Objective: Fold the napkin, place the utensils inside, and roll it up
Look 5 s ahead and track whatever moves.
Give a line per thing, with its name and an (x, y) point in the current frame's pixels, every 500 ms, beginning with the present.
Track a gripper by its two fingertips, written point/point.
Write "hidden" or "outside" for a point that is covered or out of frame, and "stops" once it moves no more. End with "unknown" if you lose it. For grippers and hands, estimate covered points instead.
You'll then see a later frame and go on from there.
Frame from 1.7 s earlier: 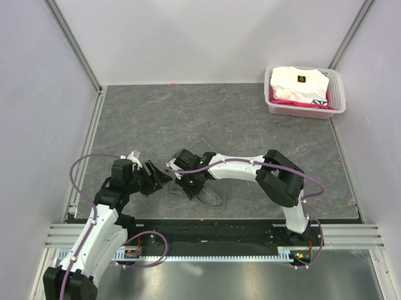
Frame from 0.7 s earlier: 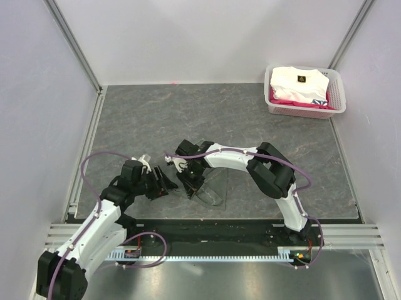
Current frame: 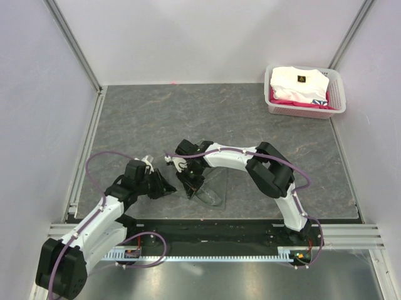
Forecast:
robot's left gripper: (173, 191)/(175, 189) (172, 191)/(172, 191) (171, 189)/(171, 189) (170, 190)/(170, 190) (170, 190)/(170, 190) (168, 190)/(172, 186) (163, 187)/(174, 180) (160, 191)/(173, 183) (166, 189)/(176, 184) (172, 199)/(182, 190) (178, 188)/(187, 179)
robot's right gripper: (190, 198)/(190, 198) (191, 198)/(196, 192) (197, 197)/(205, 185) (195, 204)/(203, 190) (202, 200)/(206, 193) (201, 197)/(201, 197) (198, 200)/(198, 200) (200, 200)/(200, 200) (202, 199)/(202, 199) stops

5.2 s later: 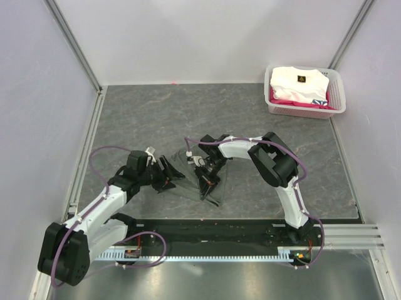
grey cloth napkin: (198, 175) (198, 175) (198, 174) (199, 172) (199, 172) (199, 172) (199, 171) (195, 167) stops
robot's left gripper: (175, 185)/(184, 176) (171, 184)/(182, 176) (161, 182)/(174, 174) (165, 183)/(177, 177) (165, 184)/(174, 179) (168, 183)/(173, 180) (173, 180)/(173, 180) (172, 185)/(172, 185) stops
robot's right gripper: (202, 198)/(202, 198) (202, 197)/(202, 197) (203, 196)/(203, 196) (204, 194)/(204, 194) (204, 194)/(204, 194) (204, 194)/(204, 194) (204, 192)/(204, 192) (200, 177)/(208, 172) (202, 193)/(210, 180) (201, 194)/(208, 182) (209, 196)/(213, 188)

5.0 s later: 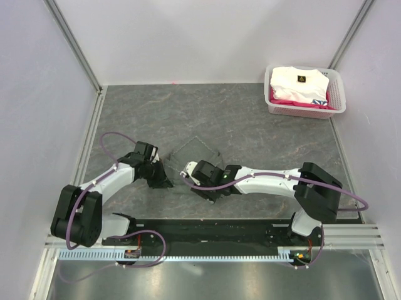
grey cloth napkin: (195, 169) (201, 176) (204, 179) (202, 179) (201, 177) (201, 175) (200, 174) (200, 174) (200, 172) stops
robot's right gripper: (208, 197)/(214, 187) (208, 202)/(209, 202) (203, 212)/(203, 212) (204, 212)/(206, 210) (202, 201)/(208, 192) (198, 201)/(201, 195) (207, 214)/(210, 209) (210, 208)/(213, 203) (210, 203)/(214, 198) (213, 199)/(216, 195) (200, 198)/(207, 187)

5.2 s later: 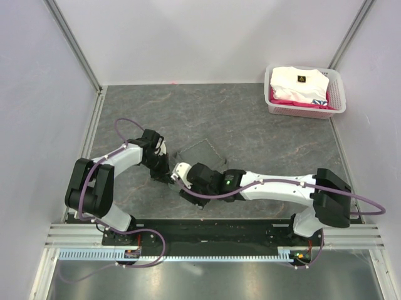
grey cloth napkin: (200, 169) (200, 169) (200, 169) (197, 178) (193, 186) (193, 189) (193, 190) (193, 190) (193, 190) (192, 188) (191, 182)
robot's left gripper: (172, 183)/(172, 183) (173, 183)/(173, 183) (173, 182)/(173, 182) (166, 178)/(175, 175) (155, 184)/(169, 179) (160, 195)/(169, 188) (158, 193)/(165, 187) (158, 197)/(163, 193) (163, 195)/(163, 195) stops
robot's right gripper: (192, 201)/(199, 188) (191, 198)/(195, 185) (193, 192)/(196, 185) (191, 198)/(191, 196) (188, 207)/(189, 205) (189, 207)/(189, 205) (188, 207)/(188, 206) (188, 207)/(188, 206) (188, 206)/(188, 206) (188, 206)/(192, 201) (189, 195)/(195, 183)

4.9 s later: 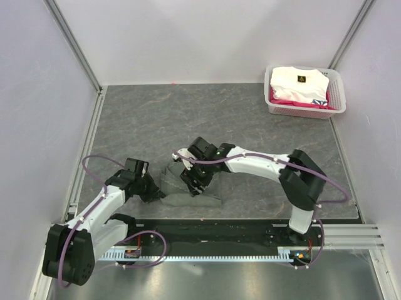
grey cloth napkin: (191, 183) (191, 180) (191, 180) (191, 180) (191, 179) (192, 181) (190, 187) (192, 190) (199, 192) stops
robot's left gripper: (164, 196)/(164, 196) (164, 196)/(164, 196) (164, 196)/(164, 196) (164, 196)/(164, 196) (164, 196)/(164, 196) (164, 191)/(164, 191) (157, 192)/(167, 185) (156, 194)/(166, 185) (162, 198)/(173, 189) (170, 199)/(176, 195) (176, 198)/(176, 198)
robot's right gripper: (192, 194)/(198, 184) (187, 212)/(191, 197) (189, 208)/(193, 194) (191, 208)/(194, 194) (192, 201)/(194, 191) (191, 200)/(192, 199) (189, 205)/(189, 204) (191, 208)/(191, 207) (196, 212)/(197, 211) (199, 212)/(199, 211) (199, 211)/(201, 210)

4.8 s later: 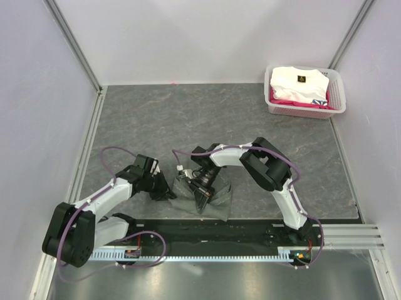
grey cloth napkin: (202, 193) (201, 190) (199, 186) (198, 185) (198, 185) (198, 186) (198, 190) (200, 192) (200, 193) (200, 188) (200, 188)
robot's left gripper: (175, 198)/(175, 198) (176, 199)/(176, 199) (174, 199)/(174, 199) (174, 199)/(174, 199) (174, 199)/(174, 199) (164, 194)/(175, 188) (161, 190)/(172, 185) (166, 194)/(173, 190) (171, 192)/(171, 192) stops
robot's right gripper: (200, 211)/(200, 211) (198, 203)/(203, 197) (197, 206)/(202, 190) (195, 211)/(199, 195) (196, 205)/(197, 199) (194, 205)/(195, 203) (193, 207)/(194, 205) (194, 210)/(195, 209) (195, 211)/(195, 209) (197, 200)/(202, 190) (197, 209)/(201, 194)

